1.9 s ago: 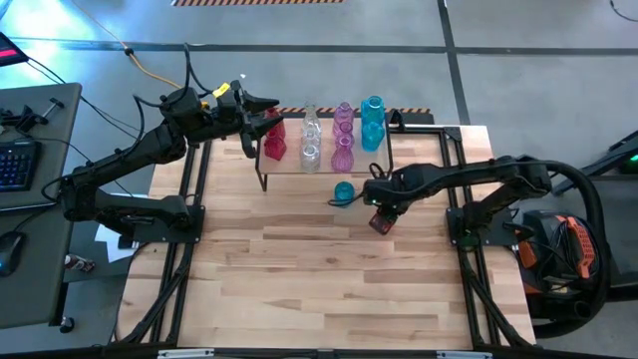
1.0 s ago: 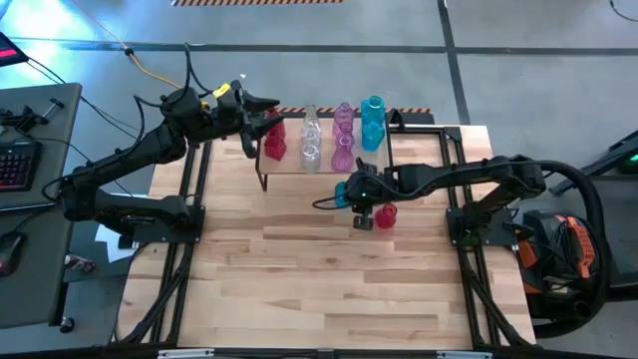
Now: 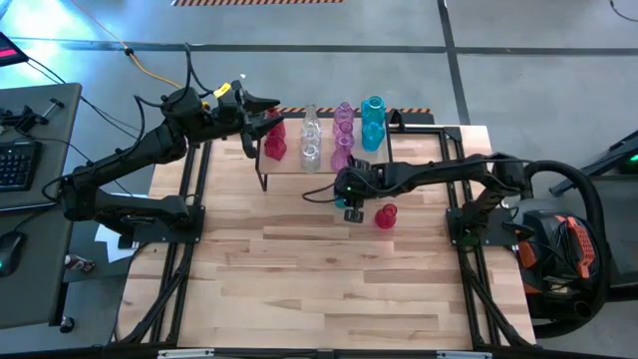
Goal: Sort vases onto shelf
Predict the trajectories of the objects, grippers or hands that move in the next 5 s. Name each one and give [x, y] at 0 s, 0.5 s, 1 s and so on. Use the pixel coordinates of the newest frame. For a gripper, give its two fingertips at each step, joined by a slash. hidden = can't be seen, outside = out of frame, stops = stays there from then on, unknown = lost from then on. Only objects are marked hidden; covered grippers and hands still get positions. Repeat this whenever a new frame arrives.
teal glass vase: [343, 196] [342, 198] [346, 203] [351, 206] [359, 200] [367, 185] [372, 166] [371, 159] stops
robot's right gripper: [342, 197]/[343, 191] [343, 196]/[343, 194] [348, 196]/[348, 196] [354, 199]/[354, 199] [361, 193]/[361, 193] [372, 174]/[372, 174] [374, 159]/[374, 159] [374, 154]/[374, 154] [375, 151]/[375, 151] stops

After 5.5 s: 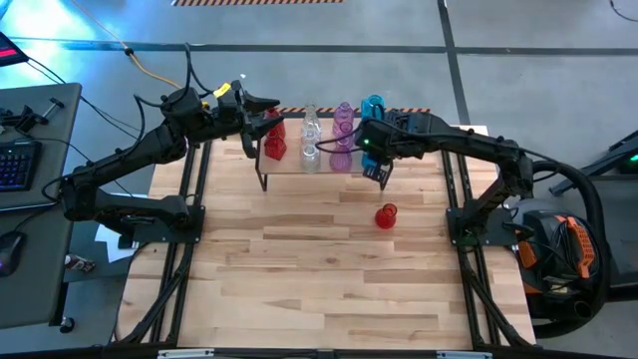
robot's right gripper: [373, 151]/[375, 146] [371, 150]/[374, 143] [376, 148]/[378, 141] [368, 166]/[371, 159] [337, 171]/[342, 165] [326, 168]/[332, 163] [325, 159]/[332, 155] [327, 154]/[334, 150] [331, 154]/[338, 150] [335, 151]/[342, 148] [336, 151]/[343, 148]

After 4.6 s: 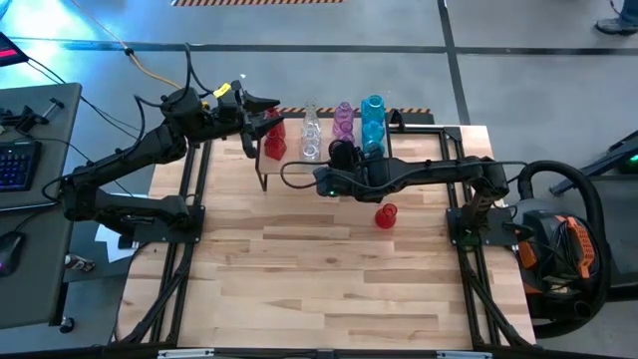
robot's right gripper: [335, 151]/[342, 148] [336, 151]/[343, 148] [332, 153]/[339, 149] [327, 180]/[332, 175] [366, 203]/[370, 197] [395, 199]/[399, 193] [400, 202]/[405, 199] [395, 207]/[400, 205] [391, 209]/[395, 208] [387, 209]/[388, 209] [382, 214]/[382, 214]

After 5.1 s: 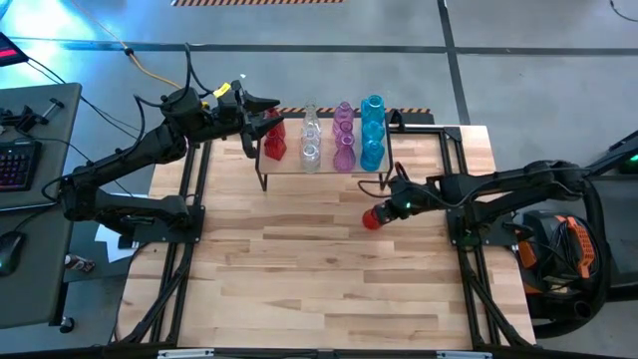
red glass vase: [375, 217] [357, 212] [336, 213] [314, 217] [304, 213] [300, 212] [294, 213] [296, 216] [296, 215] [295, 209] [294, 202]
robot's left gripper: [280, 102]/[284, 116] [280, 102]/[284, 116] [280, 102]/[284, 115] [284, 120]/[286, 134] [285, 168]/[282, 181] [293, 191]/[288, 204] [301, 208]/[296, 219] [305, 210]/[300, 220] [305, 211]/[301, 222] [307, 202]/[304, 216] [308, 187]/[309, 201]
robot's right gripper: [379, 213]/[379, 213] [366, 201]/[366, 201] [344, 208]/[344, 208] [319, 210]/[319, 210] [312, 205]/[312, 205] [308, 205]/[308, 205] [300, 204]/[300, 204] [302, 204]/[302, 204] [303, 202]/[303, 202] [304, 198]/[304, 198] [299, 192]/[299, 192]

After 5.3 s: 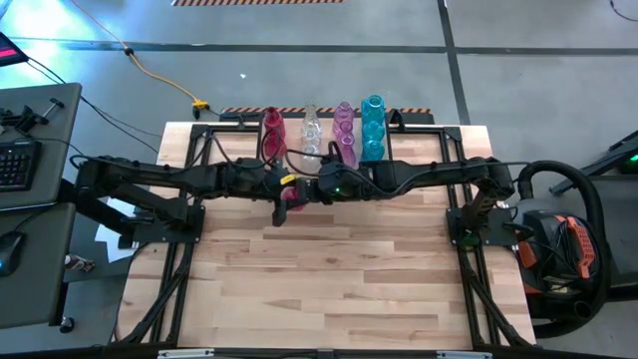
red glass vase: [294, 198] [296, 201] [296, 202] [295, 202] [290, 188] [274, 167] [268, 160] [274, 165] [278, 173] [276, 170] [276, 168]
robot's left gripper: [308, 186]/[310, 200] [310, 191]/[310, 200] [309, 192]/[310, 201] [308, 193]/[308, 202] [303, 174]/[305, 182] [281, 151]/[283, 159] [273, 145]/[277, 152] [281, 148]/[286, 155] [284, 156]/[288, 163] [281, 153]/[286, 160] [280, 151]/[285, 158]
robot's right gripper: [302, 193]/[302, 193] [302, 194]/[302, 194] [301, 193]/[303, 193] [300, 188]/[307, 188] [320, 180]/[326, 176] [367, 173]/[372, 165] [408, 167]/[413, 158] [407, 186]/[408, 177] [406, 193]/[408, 184] [395, 206]/[396, 198] [393, 208]/[394, 201]

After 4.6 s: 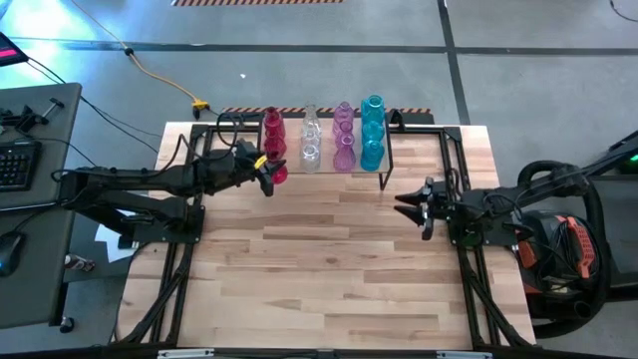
red glass vase: [276, 170] [276, 168] [275, 167] [275, 167] [270, 169] [263, 170] [267, 168] [271, 165] [274, 162] stops
robot's left gripper: [281, 153]/[286, 160] [280, 150]/[285, 156] [282, 153]/[286, 160] [282, 153]/[286, 160] [280, 155]/[285, 162] [262, 159]/[266, 166] [274, 157]/[278, 164] [281, 154]/[285, 162] [279, 148]/[283, 155] stops

